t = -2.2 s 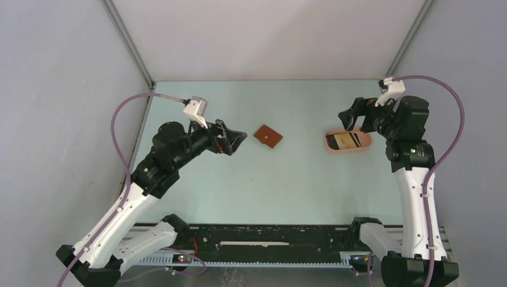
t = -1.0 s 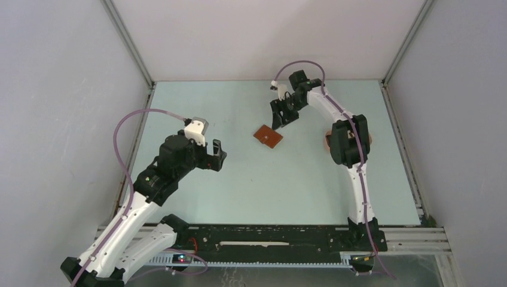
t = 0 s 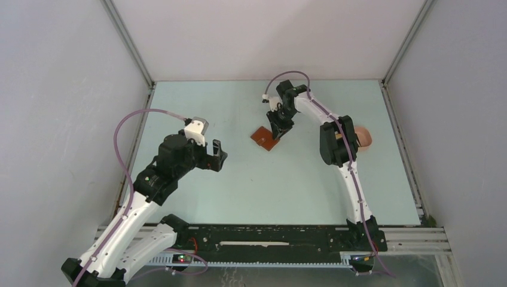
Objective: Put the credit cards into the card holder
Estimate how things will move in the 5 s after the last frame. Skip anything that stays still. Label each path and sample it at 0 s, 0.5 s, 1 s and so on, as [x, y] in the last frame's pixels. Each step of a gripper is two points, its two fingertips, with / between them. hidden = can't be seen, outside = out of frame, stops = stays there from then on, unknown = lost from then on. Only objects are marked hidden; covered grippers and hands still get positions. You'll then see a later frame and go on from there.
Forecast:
brown leather card holder: [265, 138] [264, 143] [269, 149] [275, 151] [274, 152] [274, 152] [274, 152] [274, 152] [273, 157] [276, 171] [278, 183]
robot's left gripper: [204, 147]/[226, 154] [206, 147]/[227, 154] [235, 154]/[248, 156] [255, 156]/[264, 154] [261, 155]/[271, 151] [266, 158]/[273, 155] [270, 156]/[270, 155] [259, 161]/[259, 161] [242, 174]/[255, 175] [243, 167]/[255, 179] [258, 185]/[263, 194]
robot's right gripper: [275, 140]/[278, 139] [275, 145]/[275, 145] [285, 153]/[285, 153] [287, 154]/[287, 154] [285, 155]/[285, 155] [285, 155]/[285, 155] [284, 155]/[284, 155] [285, 154]/[285, 154] [285, 158]/[285, 158] [289, 174]/[289, 174] [291, 178]/[291, 178]

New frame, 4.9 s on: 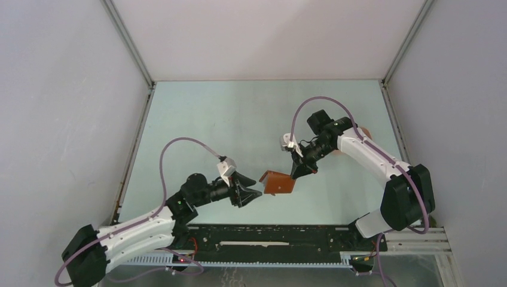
robot's left gripper: [256, 182]/[261, 191] [263, 188]/[267, 194] [270, 186]/[271, 188] [268, 181]/[268, 181] [270, 172]/[270, 172] [271, 169]/[271, 169] [265, 172]/[263, 167] [252, 171]/[256, 177] [244, 170]/[256, 181] [255, 170]/[265, 178] [264, 165]/[273, 171]
robot's right gripper: [291, 178]/[291, 178] [291, 178]/[291, 178] [291, 179]/[291, 179] [295, 175]/[294, 160] [299, 184]/[297, 161] [287, 171]/[286, 162] [292, 166]/[292, 166] [288, 167]/[288, 167] [290, 174]/[290, 174] [292, 170]/[294, 165] [290, 165]/[293, 159]

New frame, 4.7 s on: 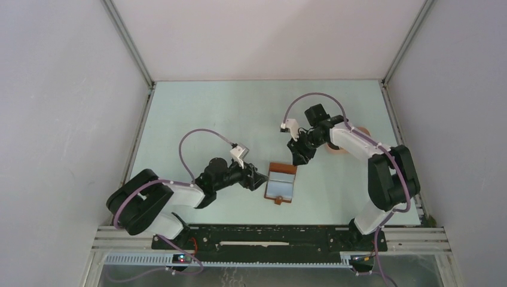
robot's left gripper: [258, 169]/[268, 177] [266, 165]/[274, 170] [271, 169]/[271, 169] [270, 170]/[270, 170] [270, 170]/[270, 170] [271, 170]/[271, 170] [271, 171]/[271, 171] [267, 173]/[269, 173] [260, 174]/[264, 175] [274, 185]/[274, 185] [277, 177]/[278, 177]
robot's right gripper: [294, 165]/[296, 159] [290, 164]/[293, 158] [293, 187]/[290, 172] [289, 197]/[285, 182] [288, 195]/[285, 180] [287, 190]/[286, 177] [288, 179]/[289, 166] [289, 172]/[291, 161] [288, 168]/[290, 160] [288, 169]/[290, 163] [289, 169]/[293, 159]

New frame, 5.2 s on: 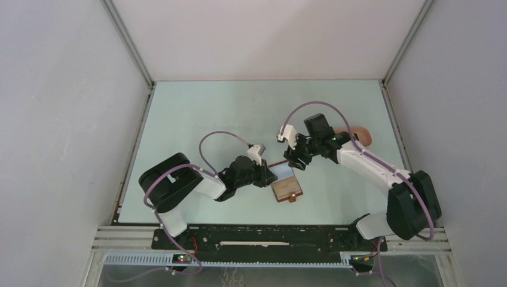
robot's left gripper: [275, 176]/[276, 177] [273, 174]/[274, 175] [272, 175]/[274, 175] [272, 175]/[273, 176] [273, 176]/[274, 176] [273, 175]/[274, 176] [273, 174]/[274, 174] [268, 176]/[270, 176] [265, 182]/[269, 183] [264, 168]/[269, 167] [259, 149]/[264, 150]
robot's right gripper: [290, 165]/[293, 153] [290, 174]/[290, 164] [289, 187]/[287, 176] [289, 192]/[287, 180] [288, 186]/[287, 179] [289, 187]/[288, 175] [288, 178]/[289, 172] [298, 169]/[298, 169] [299, 178]/[299, 178] [288, 186]/[288, 186] [303, 166]/[304, 161]

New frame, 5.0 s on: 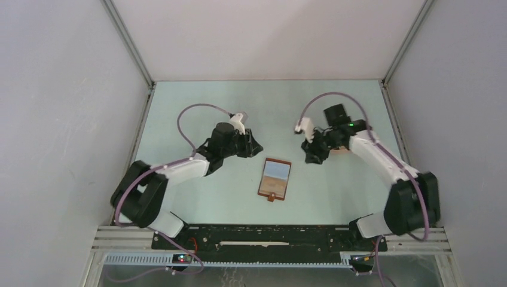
robot's left gripper: [257, 148]/[262, 148] [225, 126]/[244, 133] [212, 141]/[233, 150] [210, 138]/[230, 146] stops
robot's right gripper: [305, 162]/[308, 154] [327, 130]/[340, 123] [343, 135]/[357, 135] [344, 139]/[358, 139] [345, 140]/[357, 139] [346, 140]/[356, 139] [344, 140]/[354, 140] [341, 139]/[352, 138] [343, 139]/[352, 137] [343, 139]/[349, 139] [343, 139]/[343, 139]

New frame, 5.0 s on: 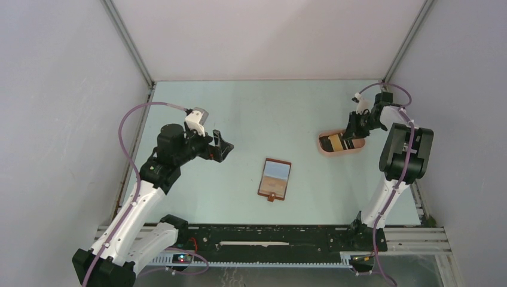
pink oval tray: [341, 142] [341, 142] [341, 142] [341, 142] [340, 142] [337, 143] [334, 144] [330, 145] [325, 146] [318, 147] [313, 149]
gold credit card: [337, 142] [332, 143] [332, 143] [328, 143] [326, 144] [323, 145] [320, 146] [316, 146] [312, 147] [305, 149] [299, 151]
robot's right gripper: [343, 139]/[343, 139] [338, 139]/[341, 139] [338, 140]/[345, 141] [333, 139]/[339, 140] [329, 140]/[334, 142] [327, 140]/[331, 143] [325, 139]/[328, 141] [319, 141]/[322, 144] [315, 139]/[317, 142] [311, 141]/[313, 143] [303, 148]/[305, 149]

